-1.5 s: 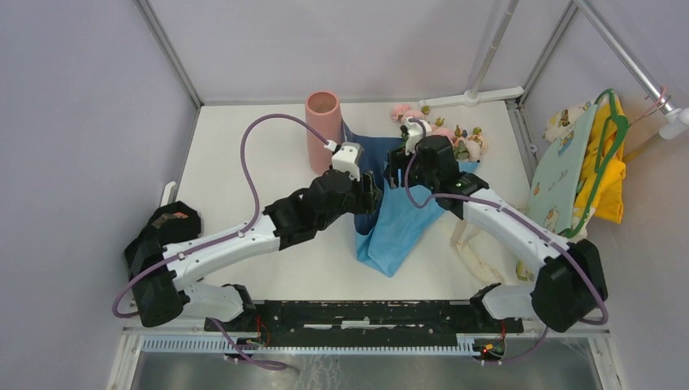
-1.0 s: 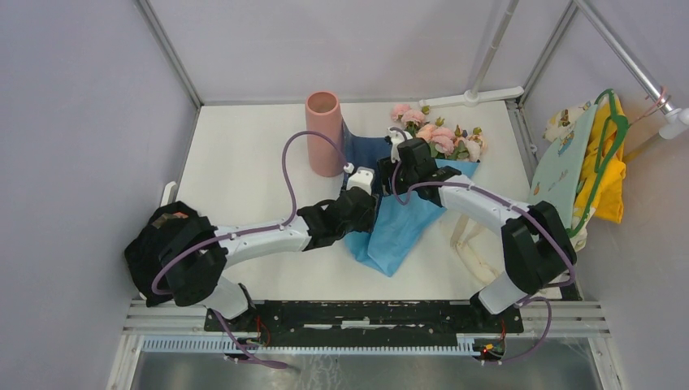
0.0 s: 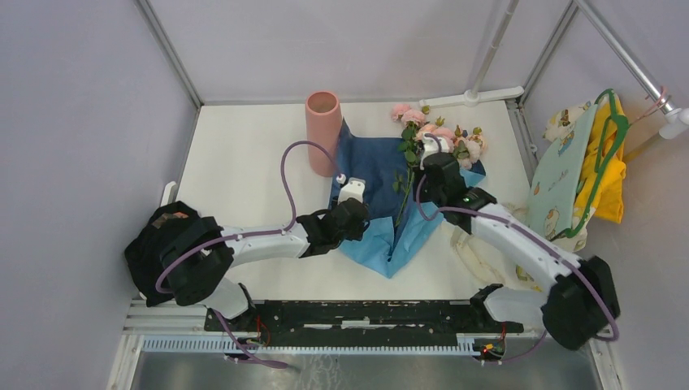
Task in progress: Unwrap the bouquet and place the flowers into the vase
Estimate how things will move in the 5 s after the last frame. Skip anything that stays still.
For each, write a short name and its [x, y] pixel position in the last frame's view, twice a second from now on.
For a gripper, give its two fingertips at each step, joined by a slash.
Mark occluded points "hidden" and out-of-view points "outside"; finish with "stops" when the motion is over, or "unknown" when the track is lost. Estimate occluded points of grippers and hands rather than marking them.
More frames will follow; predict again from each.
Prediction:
blue wrapping paper: [404, 198] [408, 202] [413, 206] [419, 213] [413, 212] [411, 215] [411, 219] stops
robot's left gripper: [348, 220]/[361, 224] [378, 202]/[391, 206] [428, 224]/[438, 229] [442, 265]/[449, 272] [400, 267]/[407, 274] [384, 276]/[392, 284] [304, 211]/[322, 212] [294, 209]/[312, 210] [287, 207]/[307, 206] [297, 199]/[323, 200] [321, 161]/[344, 159]
robot's right gripper: [415, 185]/[415, 185] [457, 215]/[457, 215] [472, 232]/[472, 232] [479, 199]/[494, 202] [450, 196]/[465, 198] [421, 217]/[433, 216] [379, 244]/[388, 239] [345, 283]/[351, 273] [341, 280]/[349, 269] [382, 190]/[397, 184] [407, 182]/[417, 181]

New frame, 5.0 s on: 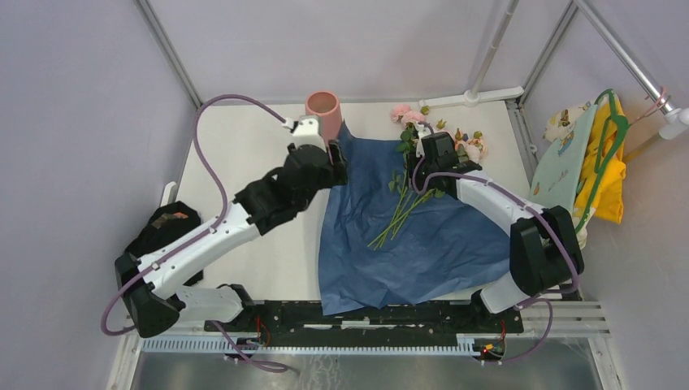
pink rose stem: [419, 178] [416, 177] [413, 176] [415, 173] [415, 157] [403, 114] [385, 60] [363, 19] [350, 36] [332, 57] [319, 75]
robot's left gripper: [324, 164]/[347, 163] [338, 138]/[353, 135] [322, 128]/[338, 125] [317, 137]/[334, 134] [313, 137]/[330, 134] [311, 136]/[328, 133] [297, 133]/[315, 129] [288, 133]/[307, 128] stops
robot's right gripper: [407, 182]/[417, 181] [418, 169]/[427, 170] [420, 168]/[424, 169] [422, 165]/[422, 165] [420, 143]/[420, 143] [403, 119]/[403, 119] [398, 33]/[398, 33] outside [364, 13]/[364, 13] [326, 58]/[326, 58] [320, 70]/[325, 65]

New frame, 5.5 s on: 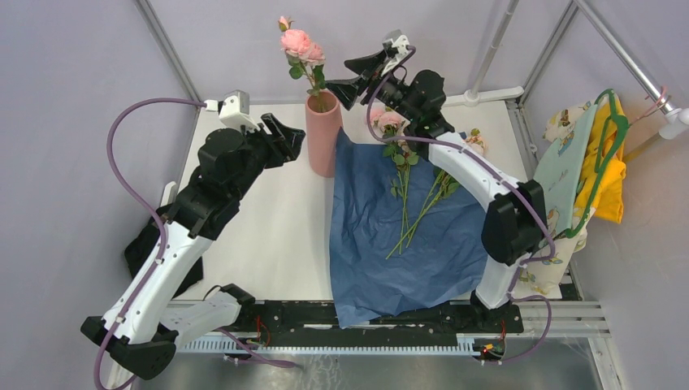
peach rose stem: [407, 181] [407, 181] [407, 181] [407, 181] [407, 181] [416, 181] [425, 181] stops
robot's left gripper: [283, 136]/[302, 132] [286, 137]/[305, 133] [292, 139]/[312, 135] [297, 140]/[316, 136] [343, 133]/[364, 133] [390, 160]/[409, 163] [400, 165]/[416, 167] [388, 154]/[400, 153] [390, 160]/[402, 160] [396, 161]/[409, 160] [404, 161]/[407, 160]
robot's right gripper: [326, 81]/[345, 62] [376, 97]/[403, 83] [401, 123]/[426, 121] [400, 153]/[419, 152] [406, 169]/[413, 169] [415, 171]/[415, 171] [431, 165]/[432, 165] [435, 168]/[450, 170] [436, 164]/[450, 167] [435, 162]/[448, 165] [431, 162]/[444, 165]

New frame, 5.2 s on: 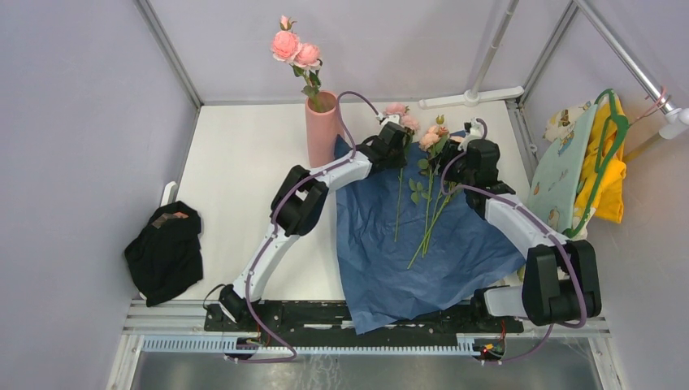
pink rose stem: [401, 167] [398, 157] [388, 87] [339, 45] [318, 26] [298, 24] [307, 41] [289, 61] [302, 78] [306, 81] [294, 86]
robot's left gripper: [403, 162]/[404, 162] [402, 150]/[403, 150] [393, 74]/[394, 75] [336, 34]/[337, 34] [303, 8]/[305, 7] outside [309, 36]/[310, 36] [300, 57]/[305, 57] [314, 77]/[330, 77] [308, 80]/[338, 78] [310, 103]/[340, 102]

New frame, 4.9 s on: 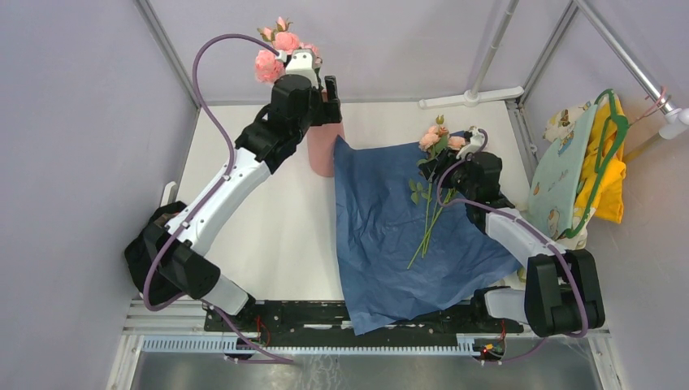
peach rose stem: [428, 183] [428, 183] [428, 183] [427, 183] [424, 183] [413, 159] [396, 114] [384, 54] [368, 27] [354, 35] [343, 51]
robot's left gripper: [308, 103]/[338, 102] [320, 108]/[348, 109] [314, 123]/[339, 123] [317, 130]/[341, 129] [311, 130]/[335, 129] [308, 132]/[332, 130] [303, 133]/[328, 130] [297, 133]/[322, 131] [284, 133]/[309, 130] [276, 134]/[302, 131] [276, 135]/[301, 132]
robot's right gripper: [420, 165]/[434, 167] [420, 157]/[434, 159] [426, 166]/[440, 168] [426, 155]/[439, 156] [429, 161]/[430, 161] [407, 143]/[407, 143] [391, 87]/[391, 87] [387, 3]/[387, 3] outside outside [351, 16]/[351, 16]

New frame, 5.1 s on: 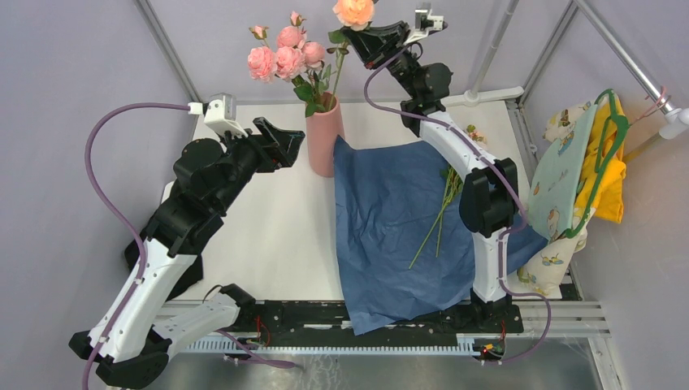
peach rose stem: [341, 54] [331, 74] [326, 87] stops
pale pink rose sprigs: [449, 194] [449, 194] [449, 194] [449, 194] [449, 194] [449, 194] [449, 194] [449, 194] [449, 194] [448, 194] [430, 189]
robot's left gripper: [276, 135]/[301, 132] [277, 135]/[302, 132] [276, 135]/[301, 132] [275, 135]/[301, 131] [279, 135]/[304, 131] [361, 138]/[389, 143] [423, 166]/[445, 176] [439, 186]/[456, 198] [445, 202]/[458, 214] [440, 201]/[449, 209] [416, 199]/[418, 201]
robot's right gripper: [343, 27]/[343, 27] [328, 54]/[329, 52] [322, 80]/[331, 68] [326, 105]/[335, 92] [362, 131]/[375, 112] [447, 115]/[481, 105] [477, 123]/[513, 121] stops

